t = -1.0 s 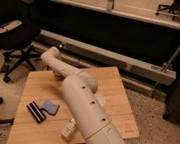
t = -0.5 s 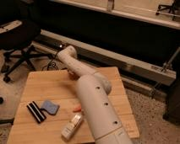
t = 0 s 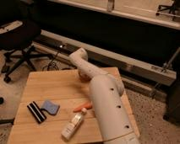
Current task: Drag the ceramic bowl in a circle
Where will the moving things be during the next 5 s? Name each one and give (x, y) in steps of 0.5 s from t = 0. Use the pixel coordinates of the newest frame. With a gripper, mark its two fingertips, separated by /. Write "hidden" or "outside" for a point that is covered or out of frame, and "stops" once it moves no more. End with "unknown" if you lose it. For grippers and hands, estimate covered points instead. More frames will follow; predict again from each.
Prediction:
red ceramic bowl: (87, 75) (93, 81) (96, 88) (88, 92) (74, 94) (60, 97) (53, 92) (46, 86) (51, 77) (67, 75) (82, 73)
blue sponge: (50, 107) (55, 106) (55, 106) (54, 107) (53, 107) (51, 108) (48, 107) (46, 106) stops
black and white striped cloth: (36, 112) (41, 111) (42, 111) (41, 111) (40, 111) (38, 111) (36, 112) (34, 113) stops
orange carrot: (84, 107) (87, 108) (88, 108) (87, 108) (86, 107) (85, 107) hidden hidden hidden hidden (85, 107)
robot's right gripper: (91, 74)/(83, 85) (97, 82)/(88, 92) (102, 91)/(92, 102) (90, 94)/(83, 108) (71, 94)/(67, 110) (59, 92)/(57, 109) (49, 88)/(47, 104) (44, 79)/(42, 94) (55, 74)/(52, 88) (71, 71)/(66, 83) (86, 73)/(79, 84)

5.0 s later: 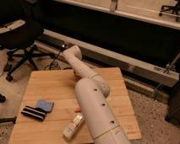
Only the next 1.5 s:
red ceramic bowl: (82, 73) (91, 79) (94, 87) (87, 94)
robot's right gripper: (86, 73)/(79, 84) (95, 79)/(86, 89) (97, 89)/(90, 101) (88, 91)/(82, 106)

